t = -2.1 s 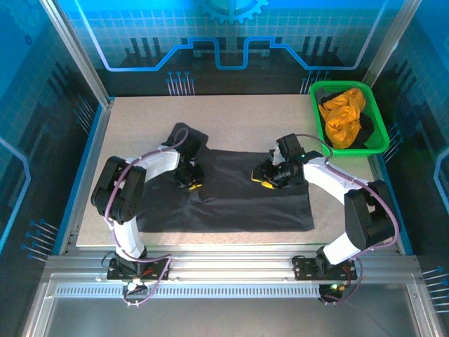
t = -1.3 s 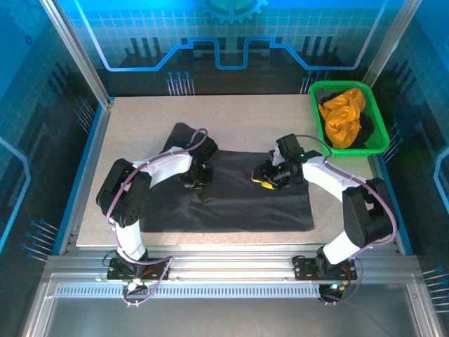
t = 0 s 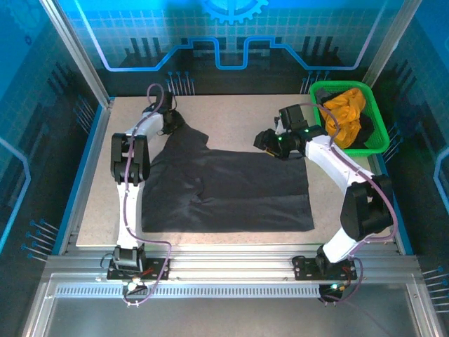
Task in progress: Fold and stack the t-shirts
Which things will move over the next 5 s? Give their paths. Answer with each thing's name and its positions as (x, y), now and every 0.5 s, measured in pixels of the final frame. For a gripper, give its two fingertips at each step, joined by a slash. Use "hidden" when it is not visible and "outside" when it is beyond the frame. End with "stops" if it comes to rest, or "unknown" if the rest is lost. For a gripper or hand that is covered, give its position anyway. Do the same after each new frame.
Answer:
dark grey t-shirt: (219, 187) (219, 187) (219, 187) (219, 187) (219, 187) (219, 187) (220, 194) (222, 203) (222, 206) stops
robot's left gripper: (171, 125)/(178, 121) (174, 126)/(186, 120) (180, 127)/(180, 127) (176, 119)/(177, 119) (177, 126)/(177, 126) (174, 123)/(174, 123) (158, 147)/(159, 147) (157, 200)/(158, 200) (155, 208)/(155, 208) (155, 212)/(155, 212) (148, 218)/(159, 212)
robot's right gripper: (259, 142)/(269, 148) (279, 150)/(289, 155) (290, 146)/(301, 151) (299, 151)/(309, 155) (301, 148)/(308, 152) (305, 149)/(305, 149) (306, 150)/(306, 150) (314, 172)/(314, 172) (316, 191)/(316, 191) (316, 205)/(316, 205) (313, 202)/(321, 206)

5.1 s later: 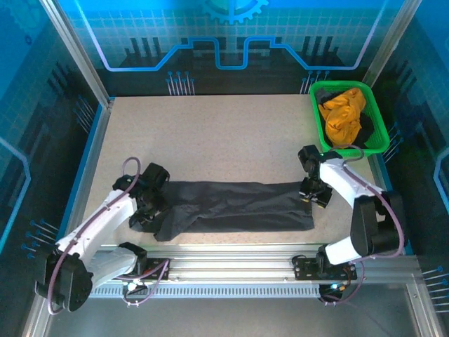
dark grey t-shirt: (220, 208) (220, 208) (220, 208) (218, 198) (216, 187) (215, 179) stops
robot's left gripper: (146, 215)/(159, 208) (136, 182)/(147, 173) (138, 186)/(149, 179) (137, 182)/(137, 182) (134, 161)/(134, 160) (142, 157)/(151, 151) (166, 179)/(172, 176) (179, 181)/(179, 181) (188, 203)/(194, 200) (154, 191)/(162, 184) (139, 182)/(147, 175)
robot's right gripper: (313, 198)/(322, 203) (306, 180)/(317, 186) (305, 184)/(315, 188) (310, 176)/(310, 176) (303, 151)/(303, 152) (285, 140)/(296, 146) (238, 154)/(249, 159) (239, 156)/(249, 160) (240, 161)/(250, 166) (249, 167)/(258, 172) (263, 173)/(272, 178)

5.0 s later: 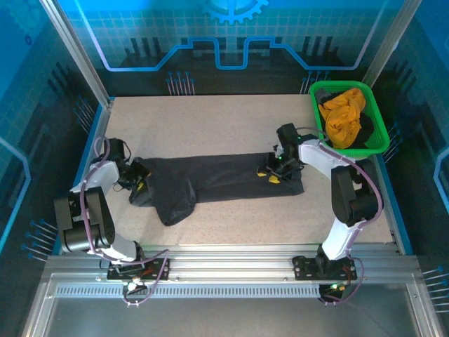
robot's left gripper: (139, 182)/(146, 175) (143, 172)/(144, 171) (139, 177)/(146, 171) (148, 187)/(150, 185) (142, 185)/(149, 179) (145, 187)/(151, 183) (147, 188)/(149, 186) (144, 179)/(144, 179) (143, 160)/(143, 160) (145, 164)/(145, 164) (138, 161)/(146, 157)
robot's right gripper: (263, 173)/(272, 178) (268, 179)/(277, 184) (270, 181)/(280, 186) (269, 181)/(278, 186) (269, 181)/(278, 186) (268, 181)/(277, 185) (268, 180)/(277, 185) (270, 181)/(277, 185) (270, 181)/(277, 185) (271, 181)/(277, 185) (274, 164)/(282, 168)

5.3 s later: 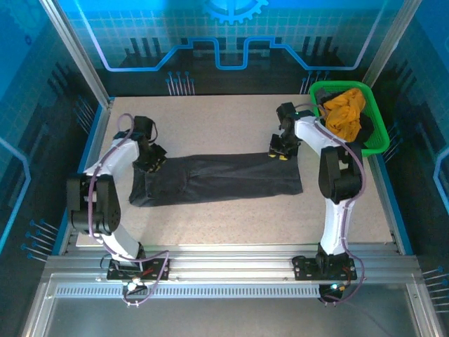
dark grey t-shirt: (215, 178) (219, 170) (229, 168) (228, 166) (228, 164) (227, 164) (227, 164) (227, 164) (227, 155) (227, 147) (227, 139)
robot's left gripper: (156, 165)/(160, 162) (171, 154)/(175, 150) (218, 119)/(223, 113) (225, 110)/(230, 102) (195, 167)/(202, 161) (194, 214)/(202, 209) (196, 233)/(205, 228) (205, 228)/(205, 228) (205, 206)/(205, 206) (204, 165)/(204, 165) (206, 142)/(206, 142)
robot's right gripper: (276, 154)/(283, 156) (283, 171)/(291, 173) (250, 206)/(257, 209) (237, 189)/(246, 196) (254, 201)/(266, 203) (254, 213)/(256, 213) (254, 221)/(254, 221) (254, 221)/(255, 221) (253, 204)/(253, 204) (248, 160)/(248, 160) (249, 145)/(249, 145)

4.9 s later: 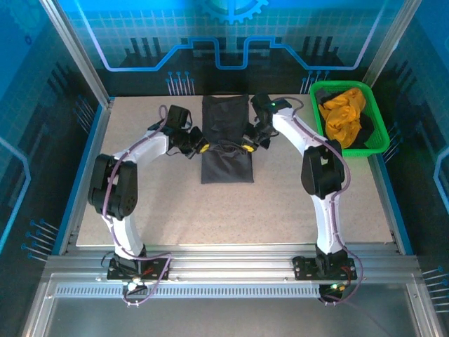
dark grey t-shirt: (227, 140) (227, 137) (227, 136) (227, 136) (227, 143) (227, 150) (227, 152) (226, 152) (226, 150) (226, 144) (227, 143)
robot's left gripper: (205, 145)/(205, 145) (208, 136)/(208, 136) (198, 140)/(205, 132) (197, 177)/(203, 167) (206, 170)/(207, 167) (204, 166)/(204, 166) (206, 197)/(206, 197) (202, 165)/(202, 165) (204, 125)/(204, 125) (205, 125)/(209, 117) (219, 156)/(225, 143)
robot's right gripper: (248, 146)/(248, 146) (250, 141)/(250, 141) (245, 131)/(257, 140) (250, 159)/(264, 168) (249, 168)/(253, 171) (252, 166)/(252, 166) (256, 203)/(256, 203) (254, 168)/(254, 168) (250, 126)/(250, 126) (250, 117)/(258, 126) (254, 133)/(262, 143)

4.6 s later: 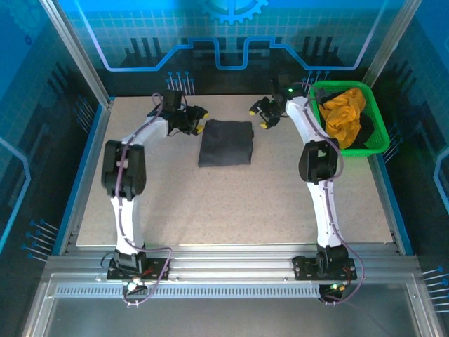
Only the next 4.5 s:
dark grey t-shirt: (227, 143) (227, 143) (214, 138) (182, 124) (151, 111) stops
robot's left gripper: (201, 124)/(206, 115) (224, 165)/(230, 150) (236, 163)/(238, 153) (198, 140)/(198, 139) (153, 126)/(153, 126) (159, 130)/(163, 110) (136, 152)/(160, 137) (123, 181)/(148, 176) (133, 167)/(158, 164) (136, 155)/(161, 152)
robot's right gripper: (254, 112)/(262, 122) (254, 143)/(262, 154) (270, 155)/(277, 166) (273, 158)/(281, 169) (272, 160)/(280, 170) (271, 144)/(287, 162) (302, 147)/(327, 158) (304, 162)/(330, 166) (300, 157)/(324, 159) (299, 156)/(323, 158)

